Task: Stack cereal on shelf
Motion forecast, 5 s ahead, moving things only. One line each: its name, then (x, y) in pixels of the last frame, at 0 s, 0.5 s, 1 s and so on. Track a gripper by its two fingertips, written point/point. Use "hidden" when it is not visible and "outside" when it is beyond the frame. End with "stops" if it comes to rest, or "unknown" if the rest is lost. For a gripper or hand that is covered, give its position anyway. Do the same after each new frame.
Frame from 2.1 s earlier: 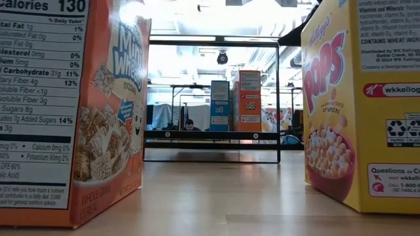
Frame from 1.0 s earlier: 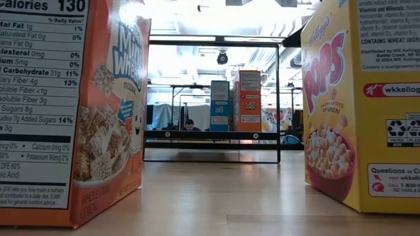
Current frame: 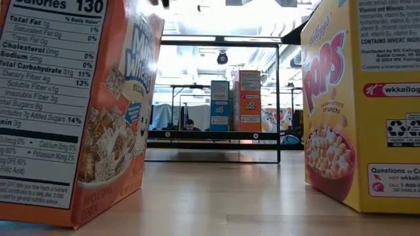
orange Mini-Wheats cereal box: (77, 104) (93, 100) (157, 38) (172, 41) (186, 44) (183, 63) (175, 85) (172, 99) (176, 100) (181, 101) (183, 101)
left gripper: outside (152, 39)/(72, 36) outside outside (184, 30)/(168, 29) (179, 48)/(164, 46) (173, 70)/(158, 67) (170, 82)/(157, 78) (172, 76)/(162, 73) (174, 70)/(167, 67) (166, 64)/(162, 61)

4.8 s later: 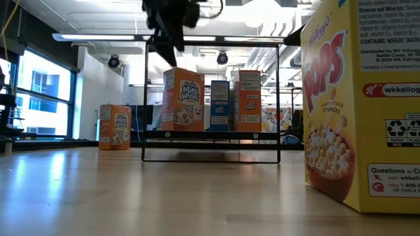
orange Mini-Wheats cereal box: (183, 101) (183, 101) (184, 101) (190, 100) (205, 100) (207, 100) (208, 100) (210, 100) (217, 100) (221, 101) (223, 101)
orange cereal box: (247, 102) (247, 102) (247, 102) (248, 102) (254, 102) (256, 102) (257, 102) stops
blue cereal box: (220, 107) (220, 107) (220, 107) (221, 107) (225, 107) (227, 107) (229, 107) stops
black metal shelf: (211, 102) (211, 102) (211, 102) (213, 102) (224, 103) stops
left gripper: (175, 67)/(171, 64) (159, 66)/(155, 63) (167, 86)/(164, 84) (179, 87)/(177, 85) (194, 95)/(192, 92) (192, 97)/(191, 95) (191, 100)/(189, 97) (189, 102)/(188, 100) (204, 101)/(203, 98) (209, 103)/(208, 100) (211, 96)/(210, 93)

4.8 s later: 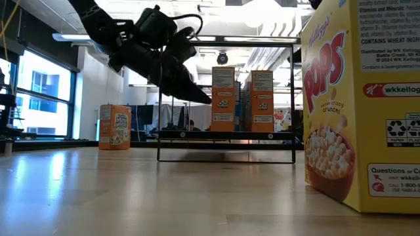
orange Mini-Wheats cereal box: (223, 101) (224, 101) (225, 101) (226, 101) (228, 102) (229, 102) (229, 102) (229, 102) (230, 102) stops
left gripper: (212, 103)/(211, 100) (210, 85)/(209, 82) (214, 76)/(212, 73) (221, 73)/(220, 71) (228, 71)/(227, 68) (241, 66)/(240, 64) (205, 58)/(203, 56) (207, 80)/(205, 77) (219, 80)/(218, 77) (221, 73)/(220, 70) (220, 62)/(219, 59)
right gripper: outside (285, 56)/(285, 52) (285, 56)/(285, 52) (285, 56)/(285, 52) (285, 56)/(285, 52) (285, 56)/(285, 52) (280, 81)/(280, 77) (269, 87)/(269, 83) stops

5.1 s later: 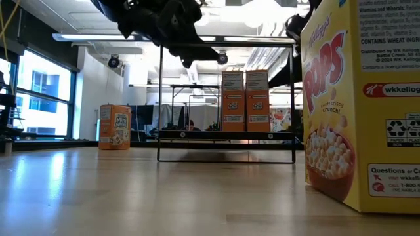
yellow Pops cereal box: (366, 100) (366, 100) (366, 100) (366, 100) (366, 100) (358, 99) (356, 98) (350, 88) (337, 70) (214, 6) (192, 21)
left gripper: (220, 59)/(219, 56) (212, 52)/(211, 49) (183, 43)/(182, 40) (174, 37)/(173, 34) (170, 32)/(169, 29) (169, 30)/(167, 27) (169, 30)/(167, 27) (169, 31)/(167, 28) (169, 32)/(167, 29) (169, 38)/(167, 35) (168, 45)/(166, 42)
right gripper: (266, 87)/(267, 84) (270, 70)/(272, 67) (293, 35)/(302, 34) outside outside (272, 25)/(341, 13) (283, 24)/(349, 13) outside outside outside outside

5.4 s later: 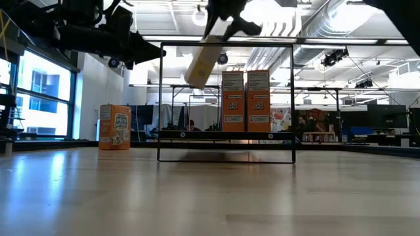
yellow Pops cereal box: (204, 62) (200, 95) (204, 108) (204, 107) (206, 107) (206, 108) (207, 109) (208, 110) (209, 110) stops
left gripper: (166, 54)/(165, 52) (166, 54)/(165, 52) (167, 52)/(165, 50) (166, 54)/(165, 52) (166, 55)/(165, 52) (165, 61)/(163, 59) (166, 67)/(165, 64) (169, 71)/(168, 68) stops
right gripper: (203, 39)/(223, 42) (196, 73)/(215, 75) (198, 81)/(216, 83) (195, 69)/(211, 76) (204, 49)/(208, 49) (198, 73)/(202, 72) (195, 84)/(198, 83) (196, 80)/(199, 80) (199, 93)/(202, 92) (203, 95)/(206, 95) (207, 92)/(210, 92)

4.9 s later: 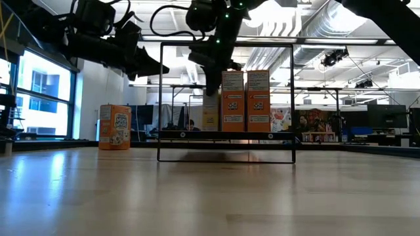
light blue cereal box: hidden hidden hidden hidden hidden hidden hidden hidden hidden (148, 44) (172, 68)
left gripper: (169, 71)/(168, 68) (169, 71)/(168, 68) (168, 74)/(167, 71) (162, 74)/(160, 71) (136, 68)/(133, 65) outside outside outside outside (145, 19)/(124, 20) (171, 45)/(152, 48)
right gripper: (207, 96)/(211, 96) (204, 78)/(207, 78) (214, 46)/(216, 44) (243, 25)/(243, 22) (279, 25)/(279, 22) (281, 26)/(282, 23) (281, 26)/(282, 24) (281, 26)/(282, 24) (281, 28)/(282, 25) (283, 33)/(284, 30) (283, 35)/(284, 32)

